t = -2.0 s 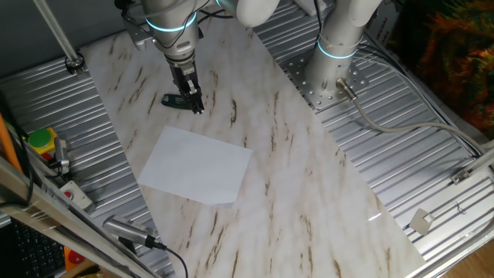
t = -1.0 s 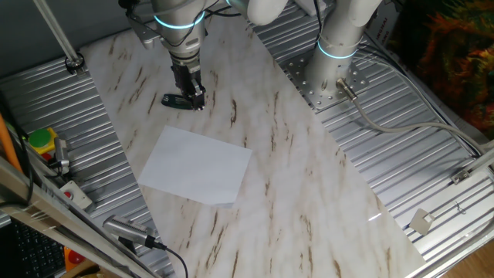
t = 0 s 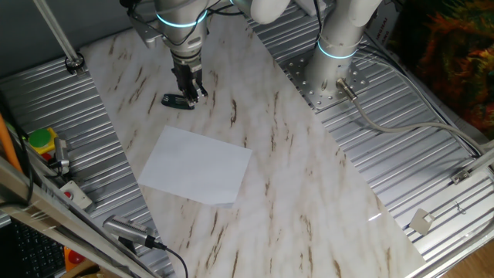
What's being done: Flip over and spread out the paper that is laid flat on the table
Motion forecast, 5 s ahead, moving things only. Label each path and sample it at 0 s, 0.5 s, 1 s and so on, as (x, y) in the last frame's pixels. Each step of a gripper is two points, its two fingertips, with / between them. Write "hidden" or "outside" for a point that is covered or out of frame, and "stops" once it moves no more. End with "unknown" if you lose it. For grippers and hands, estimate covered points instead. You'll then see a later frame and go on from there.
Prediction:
gripper: (192, 104)/(192, 104) (194, 102)/(194, 102) (193, 103)/(193, 103) (193, 127)/(193, 127) (198, 162)/(198, 162) (198, 177)/(198, 177) stops

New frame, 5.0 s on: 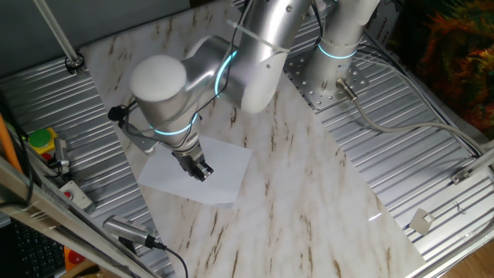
gripper: (198, 177)/(198, 177) (199, 176)/(199, 176) (205, 178)/(205, 178) (217, 186)/(217, 186) (220, 196)/(220, 196) (224, 201)/(224, 201) (225, 202)/(225, 202) (228, 202)/(228, 202) (231, 210)/(228, 204) (231, 217)/(228, 211) (231, 216)/(228, 210)

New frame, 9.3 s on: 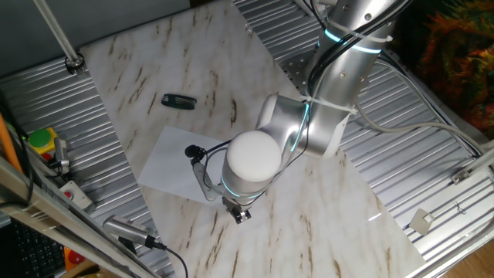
white paper sheet: (197, 166) (200, 172) (203, 178) (208, 183) (213, 185) (213, 186) (213, 191) (214, 199) (212, 204) stops
gripper: (231, 209)/(231, 209) (232, 209)/(232, 209) (235, 209)/(235, 209) (245, 210)/(245, 210) (250, 206)/(250, 206) (244, 208)/(244, 208) (237, 212)/(237, 212) (235, 213)/(235, 213) (232, 216)/(232, 216) (230, 219)/(230, 219) (232, 215)/(232, 215)

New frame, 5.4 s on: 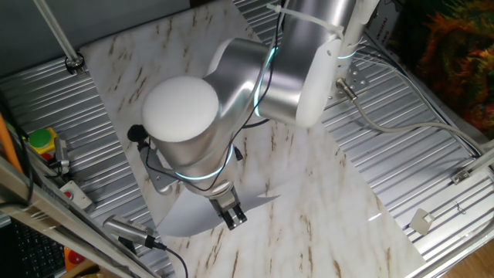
gripper: (233, 214)/(233, 214) (232, 215)/(232, 215) (232, 215)/(232, 215) (231, 215)/(231, 215) (231, 215)/(231, 215) (229, 212)/(229, 212) (227, 207)/(227, 207) (224, 200)/(224, 200) (223, 193)/(223, 193) (224, 186)/(224, 186) (225, 181)/(225, 181)

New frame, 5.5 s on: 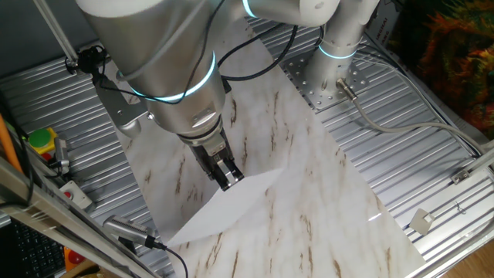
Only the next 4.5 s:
gripper: (226, 178)/(226, 178) (226, 178)/(226, 178) (225, 179)/(225, 179) (225, 179)/(225, 179) (226, 178)/(226, 178) (226, 178)/(226, 178) (225, 177)/(225, 177) (219, 166)/(219, 166) (215, 157)/(215, 157) (209, 143)/(209, 143)

